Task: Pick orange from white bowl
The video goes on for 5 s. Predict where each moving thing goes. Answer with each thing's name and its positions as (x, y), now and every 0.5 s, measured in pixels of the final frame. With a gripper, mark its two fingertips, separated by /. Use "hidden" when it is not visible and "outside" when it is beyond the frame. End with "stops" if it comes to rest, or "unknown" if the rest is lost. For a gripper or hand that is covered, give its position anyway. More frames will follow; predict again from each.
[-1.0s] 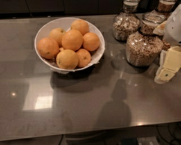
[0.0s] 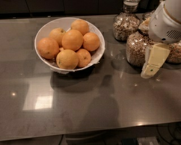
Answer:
robot gripper with cream fingers: (144, 76)/(139, 28) (130, 68)/(126, 20) (123, 64)/(118, 18) (118, 59)/(115, 16) (114, 55)/(111, 15) (110, 53)/(108, 15) (105, 54)/(104, 15) (102, 53)/(100, 19) (98, 52)/(96, 24) (94, 52)/(91, 24) (92, 52)/(89, 24)

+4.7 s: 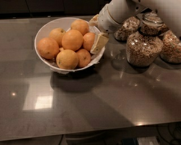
orange: (91, 42) (91, 42) (91, 41) (91, 41) (91, 41) (90, 41) (90, 41) (90, 41) (90, 40) (91, 38) (94, 32)
robot gripper with cream fingers: (92, 52)/(89, 24) (92, 52)/(89, 24) (91, 52)/(89, 27) (91, 51)/(90, 30) (90, 52)/(89, 31) (90, 52)/(89, 32) (89, 51)/(89, 32) (89, 51)/(89, 32) (89, 51)/(89, 31) (90, 48)/(90, 29) (93, 43)/(93, 22)

